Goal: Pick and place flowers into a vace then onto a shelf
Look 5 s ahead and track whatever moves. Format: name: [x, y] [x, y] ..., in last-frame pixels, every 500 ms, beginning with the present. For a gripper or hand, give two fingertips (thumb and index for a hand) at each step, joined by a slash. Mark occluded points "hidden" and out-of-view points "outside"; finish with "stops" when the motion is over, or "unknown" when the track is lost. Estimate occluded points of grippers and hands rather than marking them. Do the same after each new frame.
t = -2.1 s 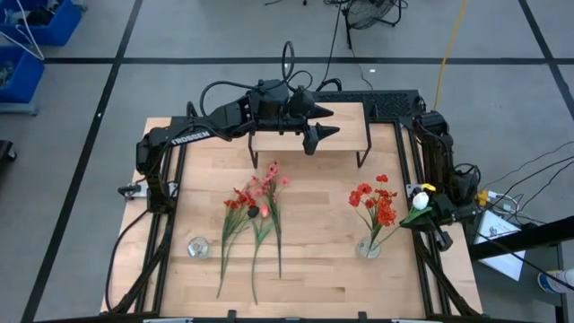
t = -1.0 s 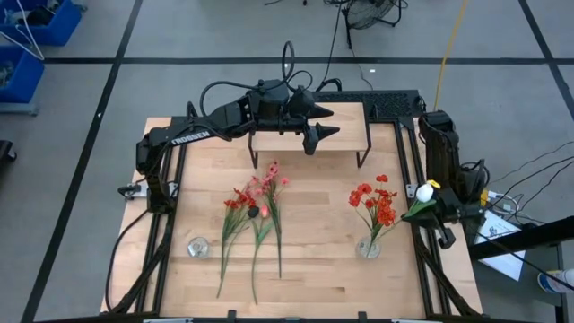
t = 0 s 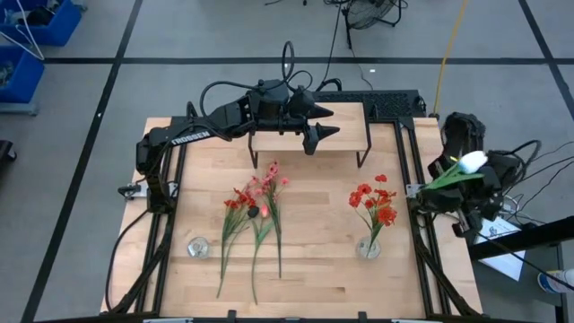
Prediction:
white tulip: [450, 178] [390, 183] [331, 189] [305, 191] [309, 200] [323, 208] [334, 211] [340, 200] [342, 200] [341, 210] [343, 209]
orange-red flower bunch: [375, 208] [375, 208] [375, 208] [375, 208] [375, 208] [378, 209] [384, 211] stops
robot's left gripper: [332, 113]/[339, 128] [334, 112]/[340, 126] [332, 125]/[339, 136] [322, 161]/[326, 175] [327, 150]/[330, 167] [326, 150]/[329, 168] [327, 150]/[329, 168] [329, 157]/[333, 173] [331, 157]/[335, 172] [331, 155]/[336, 171] [332, 149]/[337, 164]
robot's right gripper: [420, 190]/[420, 190] [353, 171]/[353, 171] [308, 189]/[308, 189] [297, 193]/[297, 193] [304, 203]/[304, 203] [329, 220]/[329, 220] [347, 223]/[347, 223] [349, 214]/[349, 214] [352, 216]/[352, 216] [350, 222]/[350, 222] [349, 221]/[349, 221]

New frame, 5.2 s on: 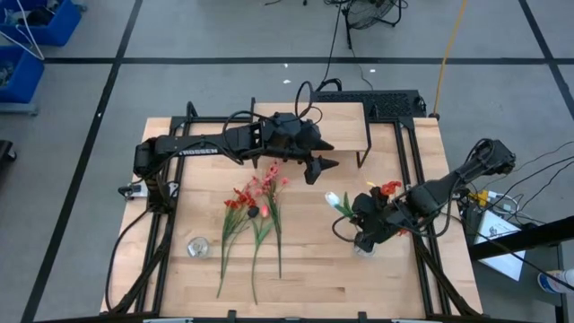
white tulip: [343, 209] [340, 211] [342, 216] [345, 217] [347, 221] [348, 226] [351, 229] [355, 234] stops
orange-red flower bunch: [387, 211] [386, 209] [397, 225] [402, 245] [400, 253] [396, 268] [399, 266] [404, 261] [406, 257] stops
clear glass vase: [364, 247] [361, 246] [359, 248] [354, 251] [354, 251] [354, 249] [356, 252] [358, 257] stops
robot's right gripper: [350, 221]/[350, 221] [343, 225]/[343, 225] [345, 228]/[345, 228] [349, 232]/[349, 232] [351, 232]/[351, 232] [352, 239]/[352, 239] [352, 247]/[352, 244] [357, 248]/[357, 239] [360, 247]/[360, 239] [354, 241]/[354, 233] [356, 231]/[356, 223]

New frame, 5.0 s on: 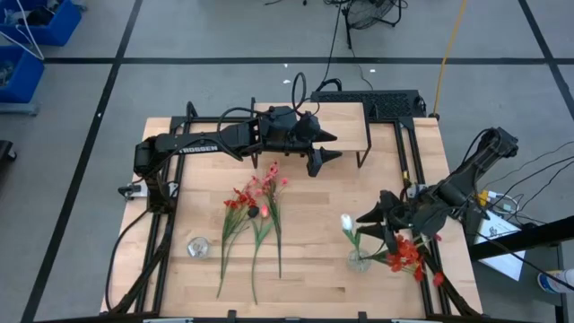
red flower bunch: [233, 221] [233, 221] [233, 221] [233, 221] [233, 221] [233, 221] [233, 221] [233, 221] [233, 221] [239, 214] [248, 203]
black tulip: [237, 237] [237, 237] [237, 237] [237, 237] [237, 237] [237, 237] [237, 237] [237, 237] [237, 237] [243, 231] [257, 221]
robot's left gripper: [336, 138]/[342, 152] [337, 139]/[342, 153] [331, 159]/[339, 166] [302, 188]/[317, 190] [242, 206]/[258, 212] [247, 232]/[260, 233] [226, 221]/[234, 219] [217, 215]/[230, 212] [225, 218]/[239, 215] [234, 214]/[235, 214] [246, 196]/[247, 196]
robot's right gripper: [356, 230]/[356, 222] [360, 212]/[360, 205] [374, 181]/[373, 173] [382, 194]/[378, 184] [370, 186]/[368, 176] [356, 176]/[356, 166] [354, 196]/[351, 185] [344, 193]/[342, 183] [336, 185]/[335, 175] [335, 174]/[335, 164] [335, 174]/[335, 164]

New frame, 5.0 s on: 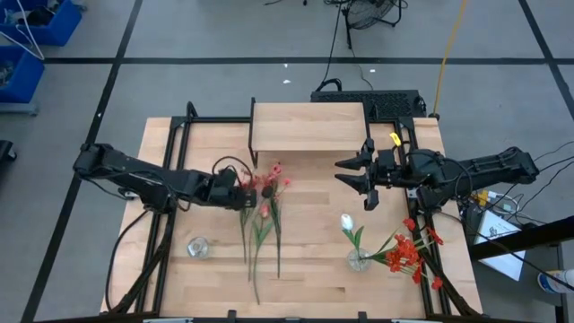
red flower bunch: [248, 204] [245, 187] [243, 174] [245, 168] [241, 167] [233, 166] [223, 180] [218, 189] [213, 199] [211, 205] [212, 208]
black tulip: [257, 221] [257, 219] [255, 209] [258, 198] [256, 202] [260, 215] [266, 231] stops
robot's left gripper: [246, 198]/[247, 198] [247, 182]/[247, 182] [238, 178]/[238, 178] [239, 167]/[240, 168] [240, 175]/[240, 175] [229, 168]/[229, 168] [218, 193]/[218, 193] [207, 213]/[207, 213] [203, 209]/[203, 209] stops
robot's right gripper: [335, 174]/[335, 164] [331, 176]/[331, 166] [325, 176]/[326, 166] [316, 173]/[316, 164] [313, 170]/[313, 161] [315, 162]/[315, 153] [314, 162]/[315, 154] [313, 156]/[315, 149] [309, 160]/[311, 153] stops

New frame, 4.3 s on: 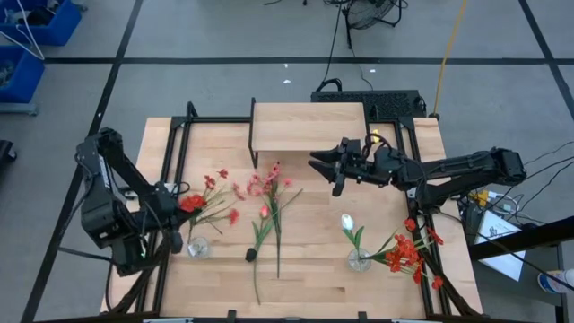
red flower bunch: [210, 205] [212, 207] [213, 209] [210, 220] [210, 230] [219, 239] [226, 238] [230, 238] stops
clear glass vase: [199, 248] [199, 248] [199, 248] [199, 248] [195, 250] [183, 255] [181, 257] [179, 257] stops
human hand: outside outside outside outside outside outside outside [200, 18]/[206, 24] [125, 38]/[134, 42] [65, 16]/[72, 19] outside
robot's left gripper: [202, 207]/[202, 207] [205, 205]/[205, 205] [207, 212]/[208, 213] [203, 223]/[204, 226] [203, 237]/[203, 238] [205, 238]/[206, 241] [191, 243]/[194, 246] [185, 248]/[188, 253] [183, 250]/[192, 265] [184, 245]/[190, 263] [188, 244]/[194, 261]
robot's right gripper: [309, 160]/[310, 153] [309, 157]/[311, 151] [306, 157]/[309, 151] [305, 153]/[307, 147] [306, 146]/[309, 140] [306, 145]/[309, 139] [304, 149]/[306, 142] [303, 159]/[302, 152] [294, 178]/[292, 170] [249, 222]/[247, 214] [242, 230]/[241, 224]

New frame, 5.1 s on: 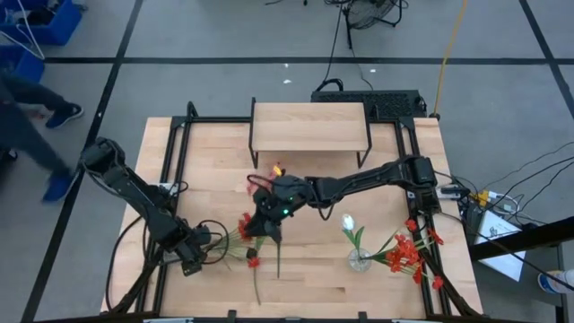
red flower bunch: [230, 241] [230, 243] [233, 244] [236, 244] [238, 241] [240, 237] stops
clear glass vase: [176, 256] [177, 258] [182, 262] [185, 260] stops
robot's left gripper: [187, 245]/[192, 262] [191, 249]/[196, 264] [195, 251]/[200, 266] [205, 250]/[211, 263] [211, 247]/[215, 256] [218, 243]/[219, 246] [220, 244]/[223, 252] [206, 242]/[214, 260] [199, 237]/[206, 258] [201, 237]/[207, 258] [199, 244]/[203, 262]
robot's right gripper: [244, 237]/[244, 231] [252, 250]/[251, 242] [251, 245]/[250, 236] [255, 244]/[254, 236] [251, 243]/[250, 237] [246, 241]/[246, 241] [246, 237]/[246, 237] [245, 235]/[245, 235] [244, 233]/[244, 233] [244, 230]/[244, 230] [243, 226]/[243, 226]

